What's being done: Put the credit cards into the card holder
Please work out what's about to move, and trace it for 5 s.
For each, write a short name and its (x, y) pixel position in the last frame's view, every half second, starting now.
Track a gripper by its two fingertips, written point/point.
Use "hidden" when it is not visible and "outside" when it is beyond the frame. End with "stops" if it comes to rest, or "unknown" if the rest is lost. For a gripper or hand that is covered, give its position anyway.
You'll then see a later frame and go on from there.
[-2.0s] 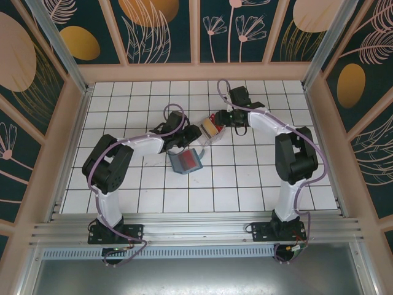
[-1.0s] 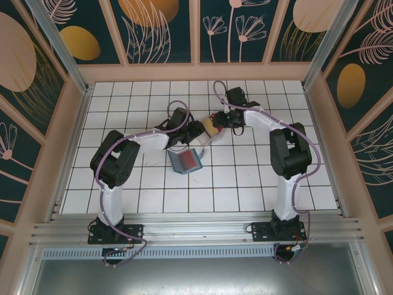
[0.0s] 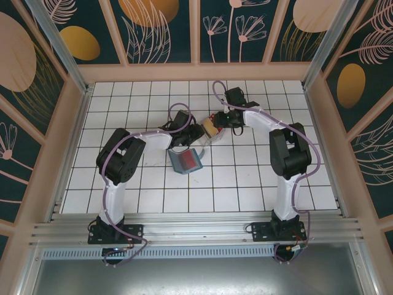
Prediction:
red credit card: (216, 123) (216, 123) (216, 123) (216, 122) (216, 121) (215, 122) (198, 148) (190, 161) (188, 163) (186, 163) (184, 162)
robot's left gripper: (194, 137)/(201, 132) (194, 137)/(201, 132) (194, 137)/(201, 132) (194, 137)/(201, 132) (194, 137)/(201, 132) (189, 125)/(198, 120) (173, 154)/(180, 150) (163, 171)/(169, 169) (164, 174)/(166, 173) stops
robot's right gripper: (217, 123)/(227, 123) (219, 120)/(228, 120) (220, 121)/(224, 120) (221, 120)/(221, 120) (220, 114)/(220, 114) (221, 114)/(221, 114) (203, 146)/(203, 146) (195, 159)/(195, 159) (194, 161)/(194, 161) (191, 161)/(192, 161) (189, 160)/(189, 160)

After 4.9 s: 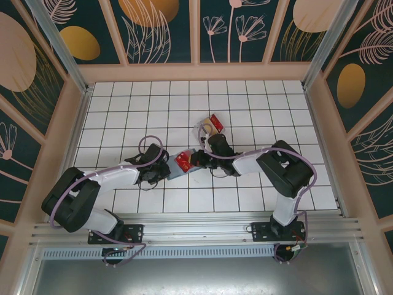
red credit card: (184, 162) (181, 162) (179, 163) (176, 163) (176, 164) (176, 164) (176, 164) (177, 167) (179, 170) (184, 165) (186, 161)
robot's left gripper: (164, 173)/(166, 173) (165, 173)/(167, 172) (166, 172)/(167, 171) (166, 172)/(167, 171) (166, 171)/(167, 171) (166, 171)/(167, 171) (161, 156)/(165, 154) (168, 149)/(171, 148) (163, 168)/(166, 167) (174, 176)/(176, 175) (186, 172)/(189, 171)
robot's right gripper: (190, 160)/(190, 160) (188, 159)/(188, 159) (186, 159)/(186, 159) (181, 163)/(181, 163) (181, 165)/(184, 164) (184, 156)/(187, 156) (192, 158)/(195, 158) (206, 169)/(209, 169) (197, 162)/(200, 162) (179, 150)/(181, 149) (177, 148)/(180, 148)

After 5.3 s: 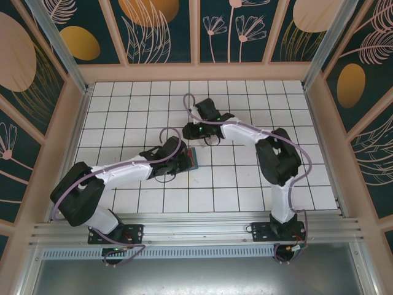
robot's left gripper: (185, 165)/(189, 163) (184, 143)/(189, 141) (192, 126)/(198, 124) (194, 131)/(200, 128) (195, 135)/(200, 132) stops
robot's right gripper: (184, 135)/(188, 135) (209, 116)/(217, 116) (219, 118)/(232, 118) (216, 124)/(230, 124) (216, 125)/(229, 125) (218, 124)/(230, 124) (218, 124)/(230, 124) (220, 121)/(231, 121) (221, 121)/(230, 121) stops

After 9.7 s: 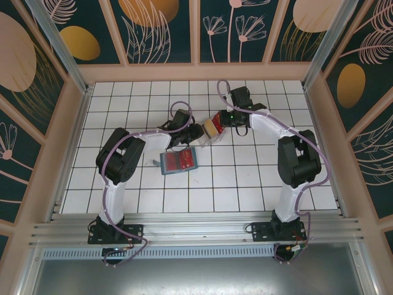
red credit card: (218, 122) (216, 119) (210, 125) (195, 147) (186, 160) (186, 159) (186, 158) (185, 158) (184, 158) (183, 157) (181, 156)
robot's left gripper: (195, 135)/(201, 132) (195, 135)/(201, 132) (189, 131)/(196, 128) (165, 162)/(173, 159) (158, 171)/(164, 168) stops
robot's right gripper: (222, 120)/(223, 120) (221, 118)/(222, 118) (217, 122)/(218, 122) (193, 156)/(194, 157) (190, 160)/(190, 160) (189, 159)/(189, 159) (189, 157)/(189, 157) (188, 158)/(188, 158) (187, 158)/(187, 158) (184, 156)/(185, 156) (184, 155)/(184, 155)

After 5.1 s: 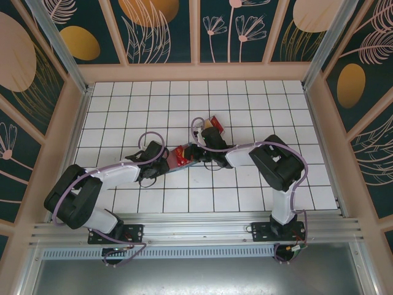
red credit card: (181, 156) (178, 155) (175, 154) (174, 155) (171, 157) (169, 159) stops
robot's left gripper: (159, 169)/(165, 167) (160, 169)/(165, 167) (158, 168)/(163, 166) (148, 165)/(153, 163) (152, 165)/(153, 164) stops
robot's right gripper: (183, 155)/(184, 155) (182, 154)/(182, 154) (178, 154)/(178, 154) (177, 155)/(177, 155) (174, 157)/(174, 157) (172, 159)/(172, 158) (172, 161)/(178, 160) (188, 154)/(194, 154) (188, 156)/(194, 155) (186, 157)/(192, 156) (185, 158)/(191, 158)

